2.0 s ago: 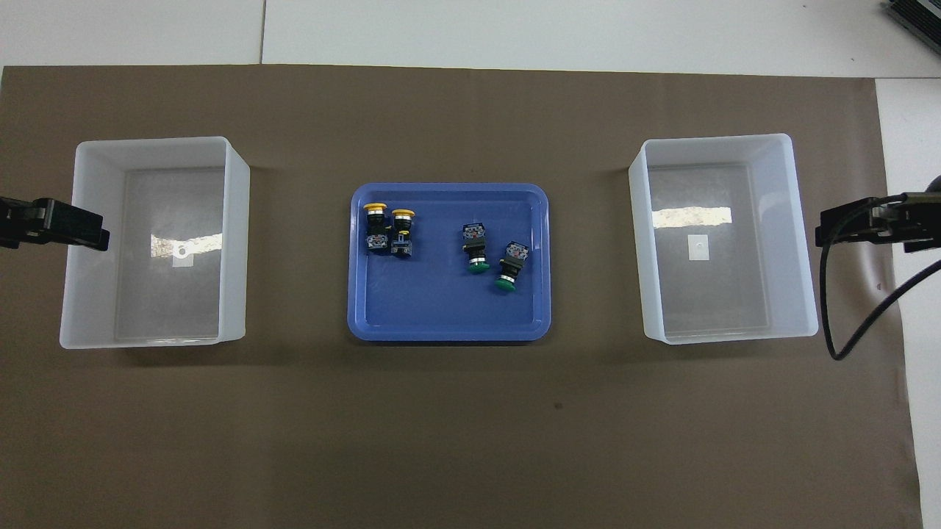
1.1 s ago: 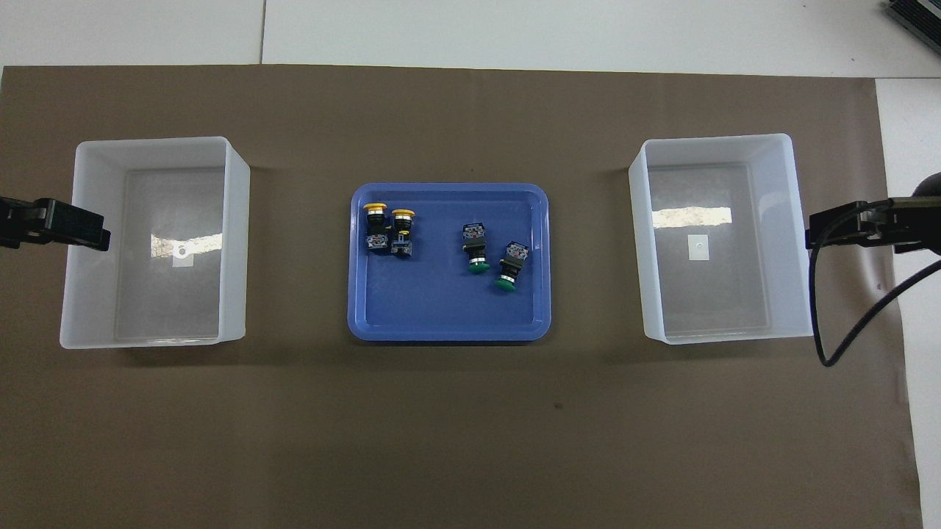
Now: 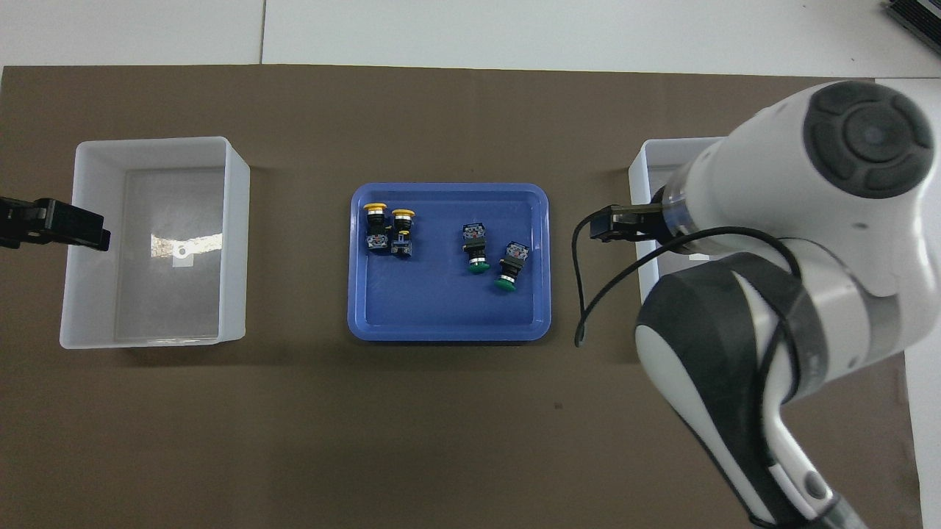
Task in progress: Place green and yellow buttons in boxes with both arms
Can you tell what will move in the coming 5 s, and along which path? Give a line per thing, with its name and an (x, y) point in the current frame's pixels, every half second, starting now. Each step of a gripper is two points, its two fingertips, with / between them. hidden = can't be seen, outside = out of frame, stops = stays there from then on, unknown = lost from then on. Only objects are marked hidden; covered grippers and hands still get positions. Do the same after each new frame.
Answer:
green push button: (475, 247) (475, 247) hidden hidden hidden hidden (682, 154) (721, 181) (724, 207) (715, 213) hidden
robot's right gripper: (676, 234)/(606, 233) (531, 231)/(473, 233) (503, 245)/(453, 251) (493, 247)/(451, 253) (482, 252)/(463, 255) (514, 210)/(494, 211) (666, 163)/(645, 165) (751, 188)/(731, 192) (735, 214)/(715, 217) (752, 195)/(697, 203) (641, 204)/(582, 199)

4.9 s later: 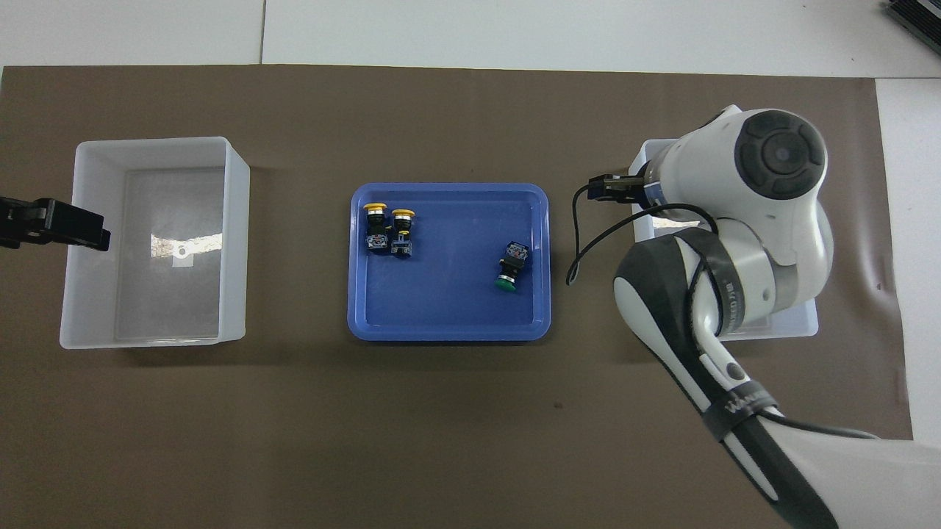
green push button: (512, 266) (512, 266) hidden hidden hidden hidden (665, 209) hidden (702, 257) (695, 260) (694, 261)
robot's left gripper: (98, 239)/(13, 238) (98, 239)/(13, 238) (98, 239)/(13, 238) (98, 239)/(13, 238) (98, 239)/(13, 238) (98, 239)/(13, 238) (98, 239)/(13, 238) (98, 239)/(13, 238) (98, 239)/(13, 238) (98, 239)/(13, 238) (167, 214)/(88, 208)
robot's right gripper: (659, 197)/(600, 194) (545, 239)/(491, 232) (530, 258)/(480, 252) (539, 260)/(489, 255) (530, 260)/(502, 257) (523, 253)/(506, 251) (633, 197)/(611, 197) (721, 210)/(701, 214) (706, 242)/(688, 245) (732, 224)/(680, 229) (813, 200)/(743, 203)

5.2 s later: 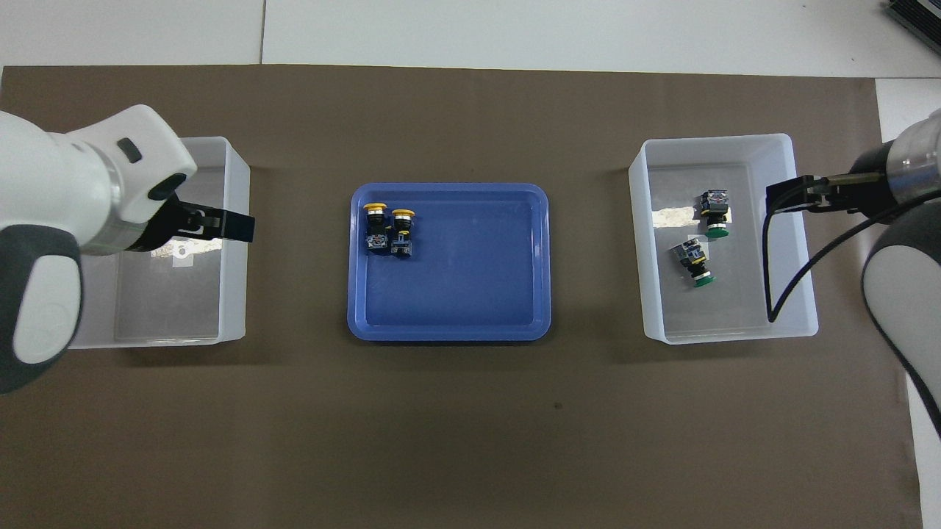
yellow push button: (401, 232) (401, 232) hidden hidden hidden (307, 172) (148, 155) (160, 183) (182, 213) hidden (182, 213)
robot's left gripper: (247, 229)/(175, 221) (393, 244)/(335, 239) (432, 252)/(385, 251) (425, 246)/(387, 246) (413, 237)/(394, 237) (333, 194)/(313, 196) (150, 172)/(127, 171) (170, 209)/(149, 207) (184, 199)/(127, 193) (310, 196)/(257, 190) (396, 223)/(356, 220)
robot's right gripper: (853, 204)/(777, 205) (927, 222)/(841, 220) (929, 227)/(843, 224) (929, 231)/(844, 226) (918, 245)/(835, 241) (915, 252)/(831, 249) stops

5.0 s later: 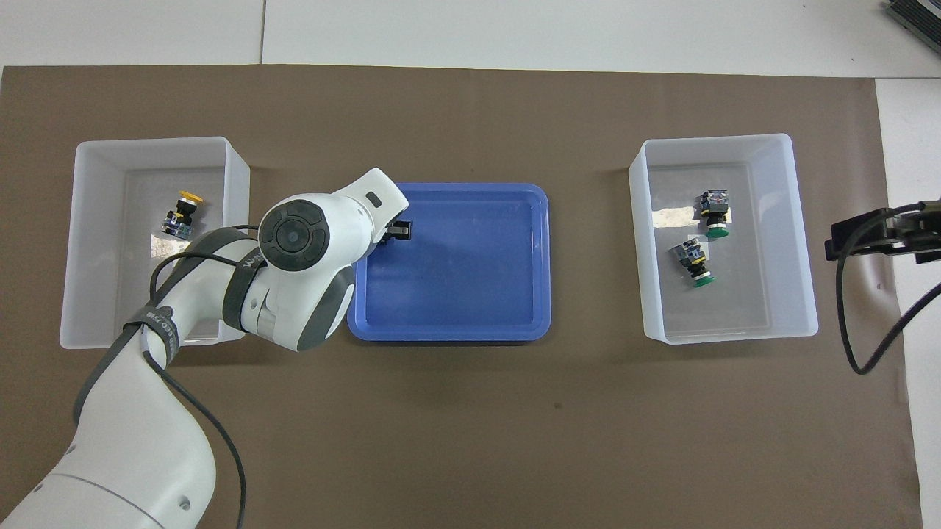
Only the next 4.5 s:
yellow push button: hidden hidden hidden (241, 159) (153, 165) (181, 213) (207, 238) stops
robot's left gripper: (396, 223)/(357, 220) (398, 226)/(364, 223) (392, 225)/(369, 223) (266, 172)/(241, 175) (168, 175)/(141, 177) (197, 235)/(172, 232) (206, 235)/(152, 228) (158, 228)/(92, 222) (91, 214)/(9, 208) (79, 231)/outside

